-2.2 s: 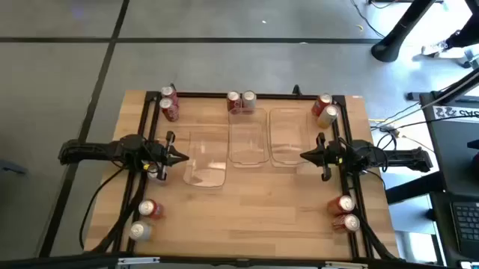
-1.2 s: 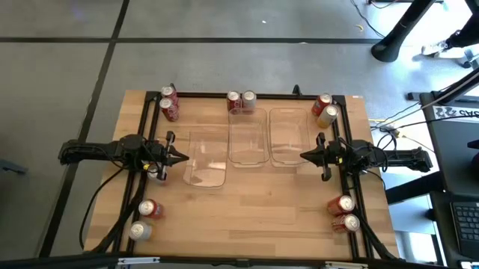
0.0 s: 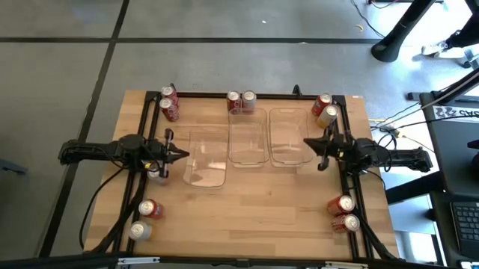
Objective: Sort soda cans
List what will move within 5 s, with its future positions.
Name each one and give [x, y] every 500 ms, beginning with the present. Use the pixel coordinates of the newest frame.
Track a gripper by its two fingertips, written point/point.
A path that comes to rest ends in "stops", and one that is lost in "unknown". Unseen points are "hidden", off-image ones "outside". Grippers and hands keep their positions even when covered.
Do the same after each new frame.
silver soda can with red lettering: [249, 102] [249, 102] [249, 102] [249, 102] [249, 102] [249, 102] [249, 102] [249, 102] [248, 102] [248, 100] [256, 92]
robot's left gripper: [189, 154]/[189, 155] [186, 141]/[186, 141] [180, 127]/[180, 127] [181, 126]/[181, 126] [183, 127]/[183, 128] [183, 128]/[183, 129] [184, 130]/[185, 130] [184, 130]/[185, 130] [184, 124]/[185, 125] [193, 122]/[193, 122] [194, 121]/[194, 121]
robot's right gripper: [304, 138]/[304, 138] [315, 116]/[315, 116] [291, 98]/[291, 97] [265, 83]/[265, 83] [251, 81]/[259, 73] [245, 83]/[257, 71] [246, 91]/[258, 79] [242, 101]/[253, 91] [243, 103]/[254, 93] [244, 101]/[252, 93] [250, 89]/[258, 80]

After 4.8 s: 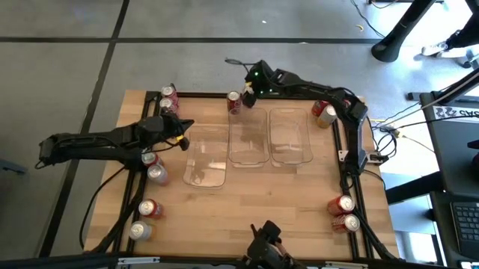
silver soda can with red lettering: [249, 97] [269, 90] [289, 106] [293, 118] stops
robot's right gripper: [245, 94]/[253, 85] [268, 90]/[277, 81] [287, 105]/[297, 97] [288, 118]/[298, 112] [289, 118]/[299, 114] [288, 120]/[302, 113] [298, 107]/[314, 99] [324, 104]/[342, 96] [324, 109]/[341, 101] [323, 113]/[340, 105] [322, 116]/[339, 109]

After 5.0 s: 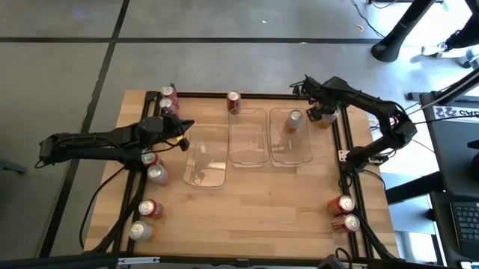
silver and orange soda can: [327, 117] [327, 117] [327, 117] [326, 117] [325, 118] [324, 119] [322, 119] [316, 114] [304, 103] [295, 121] [293, 138]
robot's right gripper: [322, 116]/[339, 109] [320, 116]/[337, 109] [319, 118]/[336, 112] [315, 119]/[332, 113] [314, 112]/[332, 106] [316, 120]/[333, 115] [315, 125]/[328, 121] [319, 121]/[331, 116] [310, 103]/[322, 98] [291, 137]/[301, 129] [294, 145]/[306, 140]

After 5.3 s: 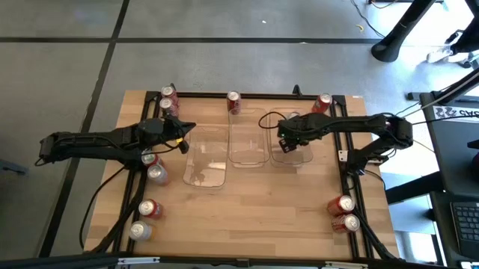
robot's left gripper: [196, 124]/[196, 125] [196, 124]/[196, 125] [195, 125]/[195, 126] [194, 123]/[196, 127] [185, 111]/[192, 123] [162, 155]/[169, 166] [150, 163]/[162, 171] [145, 168]/[159, 176] [146, 167]/[160, 173] [151, 172]/[165, 177] [153, 171]/[167, 177]
robot's right gripper: [292, 144]/[304, 138] [290, 145]/[305, 138] [292, 141]/[307, 132] [291, 138]/[305, 127] [284, 120]/[298, 109] [276, 124]/[289, 113] [274, 127]/[287, 116] stops

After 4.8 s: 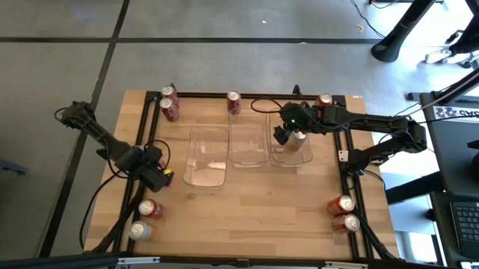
silver and pink soda can: [162, 176] [162, 176] [162, 176] [162, 176] hidden hidden hidden [198, 171] [234, 187] [248, 192] [249, 190]
robot's left gripper: [152, 171]/[166, 177] [154, 170]/[167, 177] [154, 170]/[167, 177] [150, 169]/[167, 177] [154, 170]/[170, 176] [157, 170]/[169, 176] [154, 162]/[165, 171] [196, 157]/[201, 171] [236, 180]/[237, 196] [245, 180]/[246, 196] [245, 181]/[246, 196]
robot's right gripper: [274, 128]/[286, 116] [274, 129]/[286, 117] [274, 129]/[285, 117] [274, 129]/[286, 117] [274, 130]/[285, 117] [275, 131]/[286, 119] [276, 139]/[285, 126] [275, 161]/[282, 146] [283, 189]/[288, 171] [280, 195]/[286, 179] [263, 200]/[268, 185]

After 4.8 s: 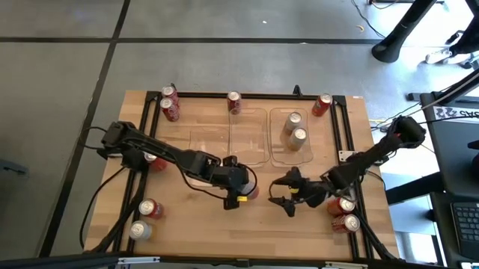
robot's left gripper: [245, 180]/[246, 195] [243, 180]/[244, 195] [245, 182]/[245, 197] [246, 183]/[247, 198] [248, 181]/[250, 197] [244, 174]/[246, 194] [224, 169]/[223, 191] [213, 158]/[213, 179] [209, 157]/[209, 177] [209, 158]/[209, 177] [209, 153]/[211, 173]
robot's right gripper: [267, 199]/[272, 184] [259, 195]/[261, 188] [255, 196]/[255, 195] [254, 195]/[254, 195] [255, 195]/[255, 195] [255, 196]/[255, 196] [254, 189]/[255, 187] [243, 177]/[247, 162] [243, 189]/[246, 172] [241, 193]/[244, 176] [240, 192]/[243, 175]

